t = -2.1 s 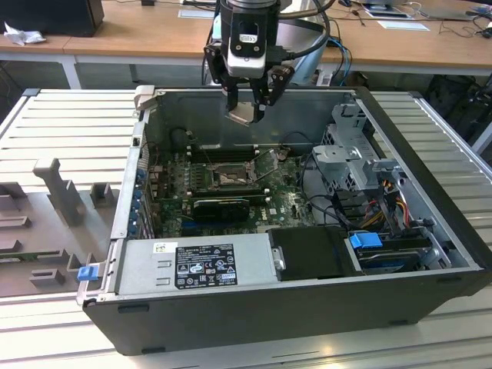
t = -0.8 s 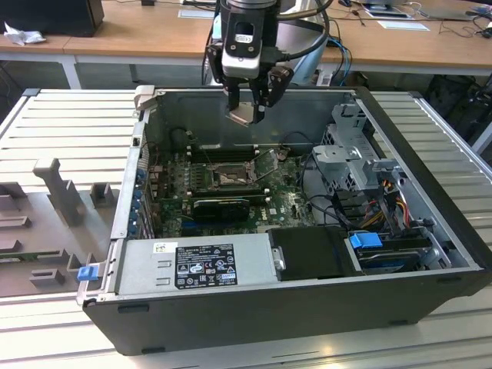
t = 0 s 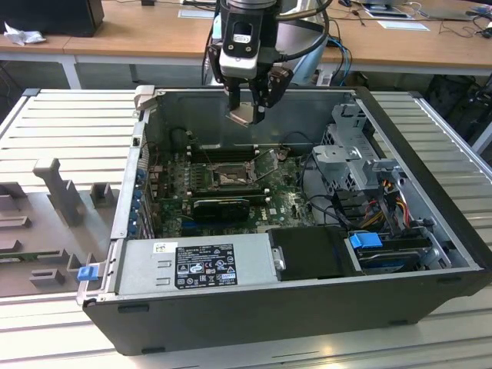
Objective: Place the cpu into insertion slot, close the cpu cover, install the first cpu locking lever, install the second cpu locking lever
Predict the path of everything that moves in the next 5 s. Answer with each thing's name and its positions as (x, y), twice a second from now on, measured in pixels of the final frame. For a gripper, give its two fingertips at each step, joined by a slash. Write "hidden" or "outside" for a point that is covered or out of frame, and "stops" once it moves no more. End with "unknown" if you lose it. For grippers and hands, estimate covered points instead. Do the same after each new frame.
silver CPU chip: (244, 115) (244, 115) (244, 115) (244, 116) (244, 116) (245, 117) (245, 119) (245, 121) (241, 125) (240, 130) (241, 139)
gripper: (256, 122)/(236, 111) (256, 122)/(236, 111) (256, 123)/(237, 111) (256, 124)/(238, 112) (256, 124)/(239, 112) (256, 125)/(240, 112) (255, 127)/(241, 114) (255, 131)/(243, 116) (250, 134)/(240, 119) (246, 141)/(239, 125) (245, 148)/(240, 132)

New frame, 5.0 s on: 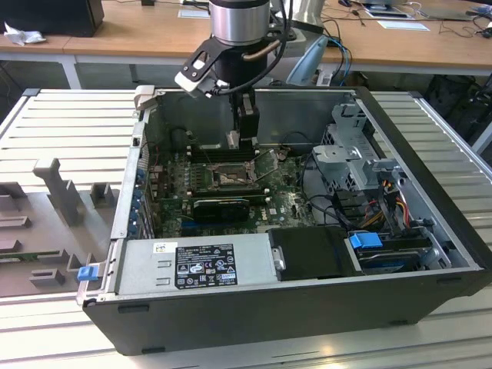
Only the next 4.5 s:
silver CPU chip: (241, 139) (240, 144) (238, 150) (237, 155) (235, 160) (234, 165) (232, 167) (231, 169) (230, 172) (230, 174)
gripper: (245, 148)/(240, 132) (243, 154)/(241, 138) (241, 161)/(239, 145) (239, 168)/(237, 151) (238, 172)/(236, 156) (236, 174)/(234, 159) (233, 176)/(231, 160) (232, 178)/(231, 162) (232, 181)/(230, 165) (232, 182)/(230, 167)

